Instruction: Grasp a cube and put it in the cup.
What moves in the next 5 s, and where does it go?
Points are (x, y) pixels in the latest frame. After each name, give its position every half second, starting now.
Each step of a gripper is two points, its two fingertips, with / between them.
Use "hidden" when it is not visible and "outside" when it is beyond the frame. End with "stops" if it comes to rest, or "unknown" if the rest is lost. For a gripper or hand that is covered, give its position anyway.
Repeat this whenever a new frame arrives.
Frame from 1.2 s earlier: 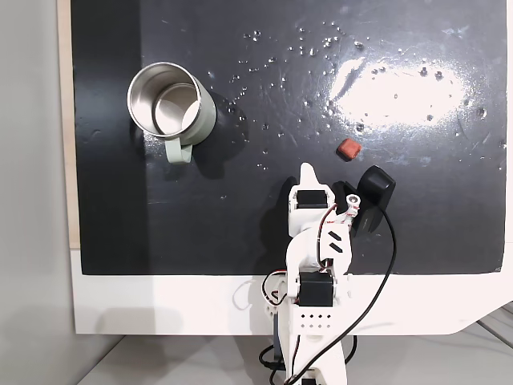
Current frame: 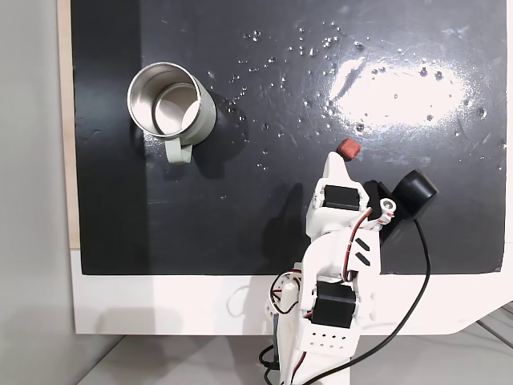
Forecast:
gripper: (335, 155)/(335, 155) (370, 135)/(370, 135) (363, 141)/(363, 140) (358, 150)/(358, 150) (356, 151)/(356, 150) (358, 153)/(372, 124) (354, 154)/(367, 127) (349, 149)/(361, 121) (348, 146)/(356, 127) (348, 146)/(353, 135) (355, 139)/(358, 130)

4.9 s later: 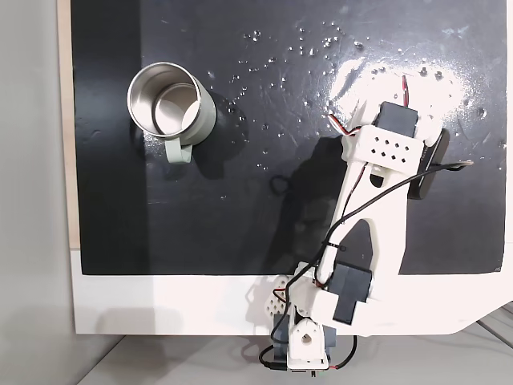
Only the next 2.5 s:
small red cube: hidden (347, 113) (319, 99) hidden hidden hidden
gripper: (353, 143)/(356, 134) (352, 118)/(356, 107) (323, 102)/(327, 90) (231, 68)/(229, 56) (178, 78)/(173, 68) (158, 99)/(151, 90)

